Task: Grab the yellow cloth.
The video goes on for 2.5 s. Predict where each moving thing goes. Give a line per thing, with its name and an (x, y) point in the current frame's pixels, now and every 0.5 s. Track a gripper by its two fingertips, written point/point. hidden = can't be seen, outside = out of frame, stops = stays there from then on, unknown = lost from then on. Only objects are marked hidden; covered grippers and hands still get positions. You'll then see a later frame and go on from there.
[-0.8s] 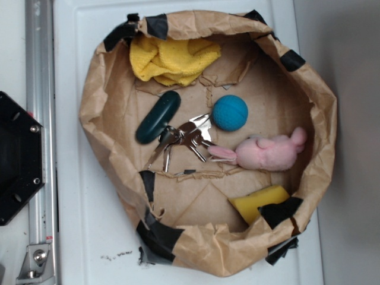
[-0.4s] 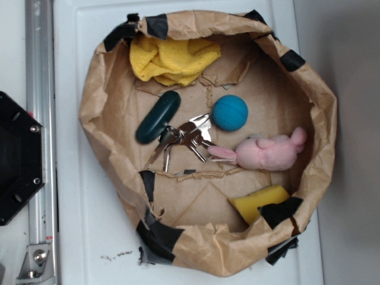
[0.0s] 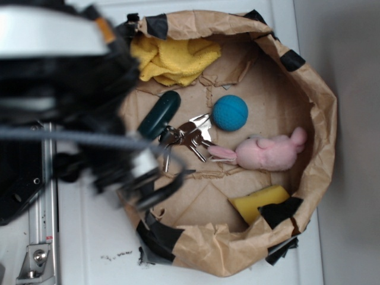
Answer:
robot gripper: (89, 142)/(110, 98) (149, 81)/(179, 48) (156, 70)/(187, 43) (160, 71)/(183, 49) (164, 73)/(180, 55) (168, 74)/(177, 61)

